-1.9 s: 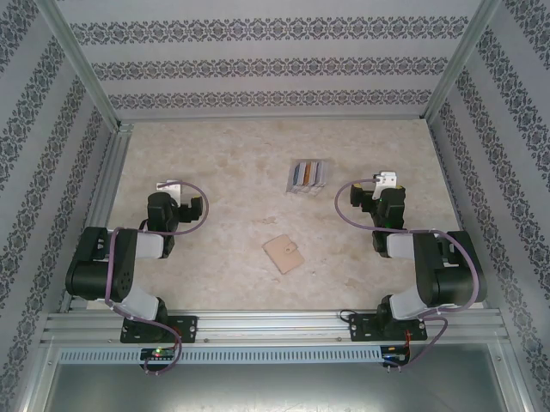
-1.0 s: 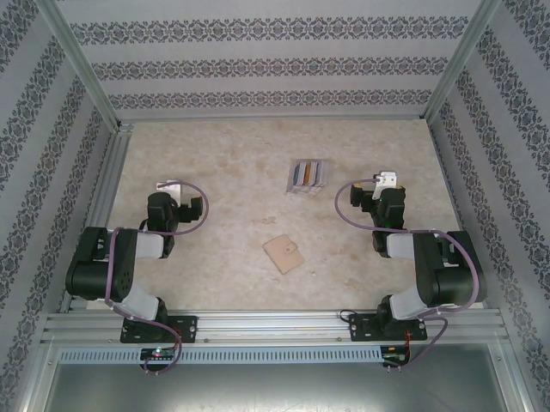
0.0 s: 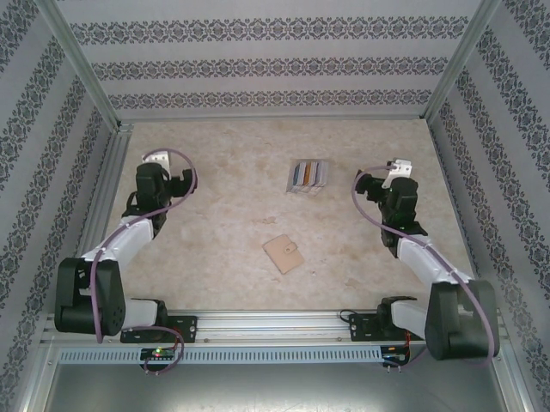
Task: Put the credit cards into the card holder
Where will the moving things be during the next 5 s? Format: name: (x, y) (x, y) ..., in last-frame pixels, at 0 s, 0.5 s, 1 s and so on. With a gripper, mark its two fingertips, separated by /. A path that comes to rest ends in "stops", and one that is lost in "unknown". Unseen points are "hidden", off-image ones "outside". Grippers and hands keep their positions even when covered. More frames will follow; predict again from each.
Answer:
tan leather card holder: (283, 254) (283, 254) (283, 254) (274, 243) (266, 232) (259, 223) (259, 223) (259, 222) (264, 214) stops
robot's left gripper: (159, 174)/(189, 172) (189, 197)/(211, 189) (190, 216)/(211, 204) (190, 214)/(211, 202) (199, 220)/(218, 206) (207, 215)/(226, 200) (211, 216)/(229, 201) (219, 221)/(236, 207) (229, 213)/(245, 200) (238, 216)/(255, 205) (245, 216)/(257, 207)
robot's right gripper: (364, 171)/(394, 177) (292, 214)/(311, 211) (273, 276)/(290, 268) (243, 237)/(258, 234) (254, 214)/(267, 210) (255, 219)/(265, 214) (261, 221)/(265, 219) (266, 217)/(267, 217) (269, 200)/(270, 200) (265, 203)/(266, 203) (264, 201)/(265, 201)

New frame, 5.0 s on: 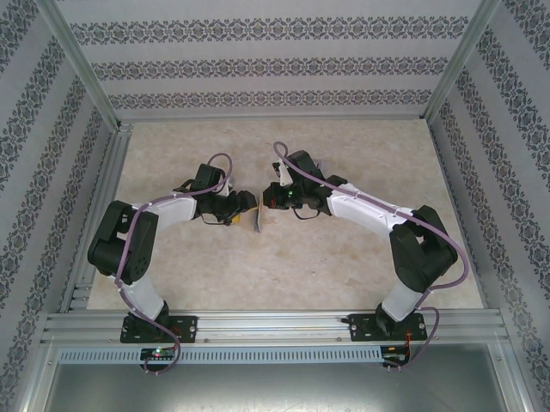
tan leather card holder: (260, 214) (260, 216) (265, 217) (266, 220) (266, 221) (266, 221) (266, 222) (268, 223) (270, 223) (272, 222) (277, 221)
robot's left gripper: (245, 216)/(257, 207) (248, 214)/(256, 208) (250, 210)/(253, 208) (248, 204)/(253, 201) (246, 207)/(255, 201) (259, 213)/(277, 213) (253, 219)/(277, 224) (254, 221)/(280, 227) (253, 220)/(281, 226) stops
robot's right gripper: (264, 201)/(265, 201) (278, 207)/(279, 208) (288, 218)/(288, 218) (291, 224)/(291, 224) (290, 224)/(291, 224) (291, 223)/(291, 224) (291, 223)/(291, 223) (292, 221)/(293, 221) (291, 219)/(292, 219) (294, 221)/(295, 221) (295, 218)/(297, 219)

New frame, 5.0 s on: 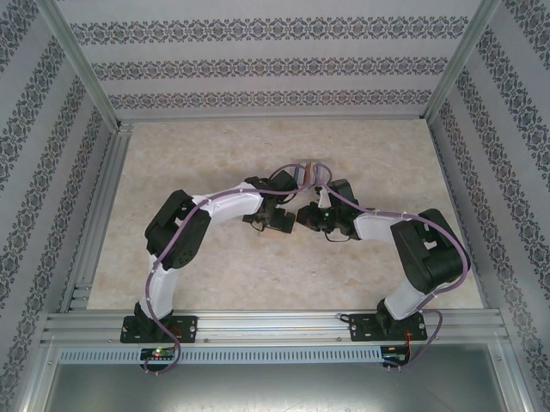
tan leather card holder: (277, 221) (278, 220) (279, 219) (282, 218) (284, 217) (284, 217) (284, 219) (281, 220) (291, 221) (291, 225) (290, 227)
robot's left gripper: (256, 220)/(284, 228) (264, 220)/(274, 223) (266, 218)/(277, 218) (272, 220)/(283, 218) (275, 218)/(283, 216) (275, 221)/(283, 218) (276, 222)/(283, 220) (273, 223)/(283, 219) (266, 219)/(283, 215) (270, 227)/(287, 225) (261, 223)/(275, 219)
robot's right gripper: (295, 218)/(297, 219) (295, 218)/(297, 219) (300, 219)/(303, 221) (302, 214)/(310, 218) (300, 208)/(306, 211) (289, 214)/(293, 216) (284, 207)/(288, 210) (284, 208)/(285, 209) (289, 205)/(290, 205) (281, 210)/(286, 211) (267, 212)/(274, 214)

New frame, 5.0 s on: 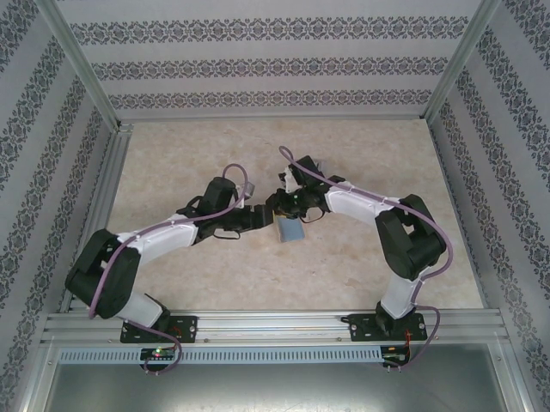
robot's left gripper: (261, 222)/(274, 219) (252, 223)/(262, 218) (259, 216)/(268, 211) (265, 214)/(275, 210) (280, 186)/(288, 183) (287, 217)/(293, 214) (274, 242)/(280, 240) stops
robot's right gripper: (266, 212)/(273, 214) (257, 227)/(266, 228) (266, 219)/(276, 221) (289, 221)/(296, 222) (294, 240)/(299, 241) (302, 242)/(307, 243) (290, 220)/(294, 221) (289, 210)/(296, 212) (322, 177)/(333, 182) (320, 167)/(332, 172) (315, 168)/(326, 172)

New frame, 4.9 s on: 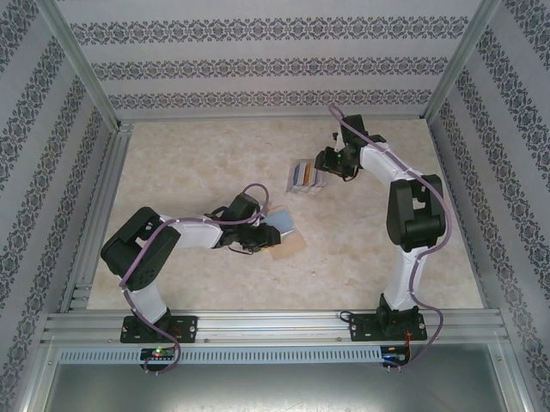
pale pink patterned credit card: (323, 173) (319, 173) (318, 173) (316, 173) (315, 173) (315, 173) (315, 173) (315, 173) (316, 172) (320, 170) (324, 194)
robot's right gripper: (318, 167)/(330, 171) (308, 165)/(320, 169) (309, 166)/(319, 169) (312, 167)/(318, 169) (319, 168)/(320, 168) (316, 168)/(319, 169) (314, 168)/(318, 169) (315, 167)/(318, 168) (317, 167)/(318, 167) (324, 161)/(324, 161) (334, 184)/(334, 184)

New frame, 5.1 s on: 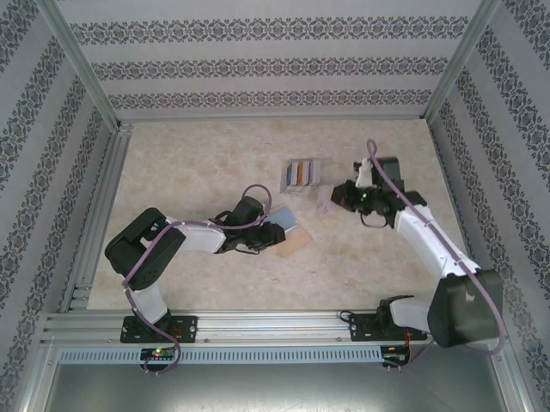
pale pink patterned credit card: (325, 200) (308, 229) (300, 237) (293, 232) (293, 228) (291, 226) (290, 225) (289, 224) (286, 224) stops
robot's left gripper: (278, 241)/(285, 238) (283, 240)/(291, 237) (268, 215)/(277, 212) (264, 224)/(271, 222) (264, 226)/(272, 224) (264, 227)/(272, 225) (265, 227)/(272, 225) (264, 228)/(272, 225) (264, 228)/(271, 225) (259, 219)/(268, 217) (252, 210)/(263, 209)
robot's right gripper: (330, 197)/(331, 197) (309, 238)/(310, 238) (307, 233)/(307, 234) (298, 228)/(299, 229) (301, 225)/(301, 226) (299, 224)/(299, 225) (299, 222)/(299, 222) (298, 221)/(299, 221) (294, 222)/(294, 223) stops

